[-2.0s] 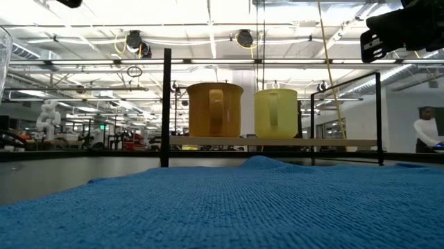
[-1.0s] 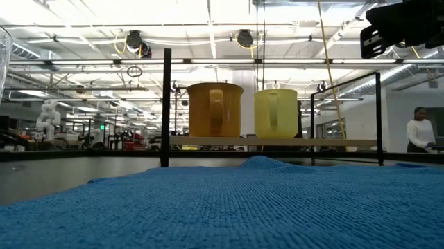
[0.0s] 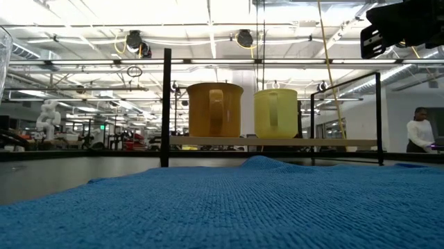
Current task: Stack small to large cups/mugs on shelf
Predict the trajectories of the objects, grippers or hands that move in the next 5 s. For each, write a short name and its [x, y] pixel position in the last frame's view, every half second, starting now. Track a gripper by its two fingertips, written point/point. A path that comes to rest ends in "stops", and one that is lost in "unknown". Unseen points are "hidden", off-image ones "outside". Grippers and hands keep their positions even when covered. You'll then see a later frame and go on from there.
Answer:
left gripper: outside outside outside outside outside outside [42, 73]/[0, 38] [42, 65]/[0, 31] [43, 66]/[0, 32] [37, 72]/[0, 41] [24, 102]/[0, 80]

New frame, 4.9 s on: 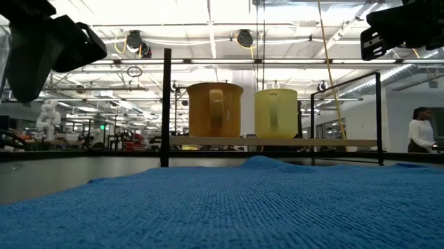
clear footed mug with cloudy liquid: [3, 73] [3, 73] [3, 73] [4, 70] [5, 68] [6, 66] [18, 45] [31, 25] [60, 13] [106, 7] [170, 6]
left gripper: [24, 102]/[0, 80] [25, 103]/[0, 81] [19, 100]/[0, 80] [16, 99]/[0, 83] [13, 98]/[0, 87] [10, 97]/[0, 91] outside outside outside outside outside

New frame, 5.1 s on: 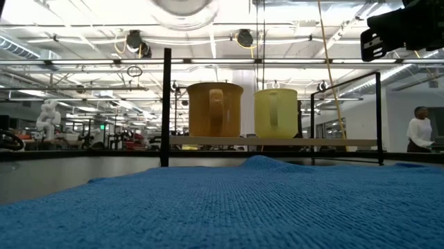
clear footed mug with cloudy liquid: [182, 6] [240, 12] [297, 19] [288, 33] [274, 65] [261, 104] [254, 125] [257, 127] stops
left gripper: outside outside [283, 17]/[279, 14] [282, 32]/[278, 29] [283, 64]/[279, 63] [275, 99]/[272, 99] [269, 118]/[266, 119] [272, 119]/[269, 120] [272, 113]/[275, 115] [271, 108]/[280, 110] outside

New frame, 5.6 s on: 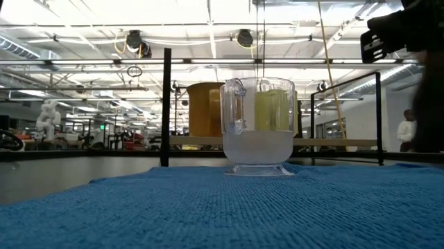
left gripper: outside outside outside outside outside outside outside [128, 49]/[130, 46] [121, 69]/[123, 66] [121, 71]/[123, 68] [119, 73]/[121, 71]
right gripper: [368, 22]/[370, 27] [368, 22]/[370, 27] [368, 22]/[370, 27] [368, 22]/[370, 27] [368, 22]/[370, 27] [368, 23]/[370, 28] [367, 22]/[369, 27] [367, 20]/[369, 25] [365, 27]/[367, 31] [357, 14]/[359, 19] outside

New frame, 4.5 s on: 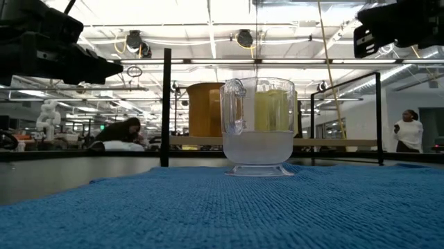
right gripper: [357, 14]/[359, 19] outside outside outside outside outside [280, 52]/[285, 51] [280, 42]/[284, 40] [274, 44]/[278, 43] [262, 70]/[266, 69] [254, 93]/[259, 92]

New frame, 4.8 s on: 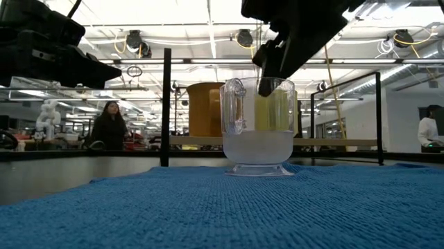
clear footed mug with cloudy liquid: [258, 127] [258, 127] [258, 127] [258, 127] [258, 127] [258, 127] [264, 97] [293, 74] [321, 64] [348, 54] [365, 74]
right gripper: [262, 95]/[266, 94] [243, 89]/[248, 88] [244, 104]/[248, 102] [244, 106]/[248, 103] [243, 116]/[248, 111] [243, 113]/[247, 111] [247, 92]/[251, 91] [283, 64]/[287, 66] [302, 59]/[306, 60] [321, 55]/[325, 54] [333, 71]/[337, 69]

